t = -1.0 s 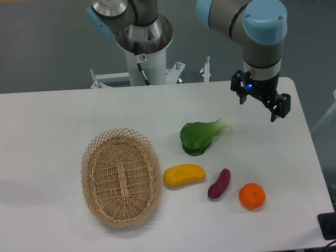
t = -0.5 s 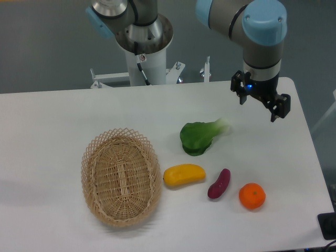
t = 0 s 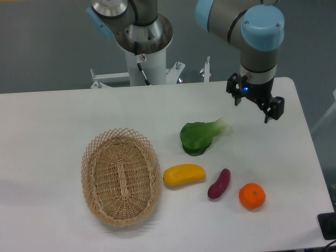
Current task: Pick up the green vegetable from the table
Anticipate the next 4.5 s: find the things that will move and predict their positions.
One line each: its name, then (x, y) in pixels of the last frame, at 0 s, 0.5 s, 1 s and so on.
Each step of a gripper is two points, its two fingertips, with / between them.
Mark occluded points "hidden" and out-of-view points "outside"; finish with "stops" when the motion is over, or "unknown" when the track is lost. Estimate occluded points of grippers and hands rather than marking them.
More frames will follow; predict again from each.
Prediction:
green bok choy: (202, 137) (202, 137) (202, 137) (202, 137) (203, 137) (203, 137) (208, 136) (218, 136) (228, 143) (232, 148)
gripper: (267, 120)/(240, 104) (251, 130)/(228, 115) (239, 129)/(223, 110) (229, 134)/(215, 114) (223, 129)/(210, 110) (223, 128)/(215, 116) (224, 126)/(219, 119) (241, 121)/(236, 115) (247, 128)/(239, 123) (249, 133)/(240, 129)

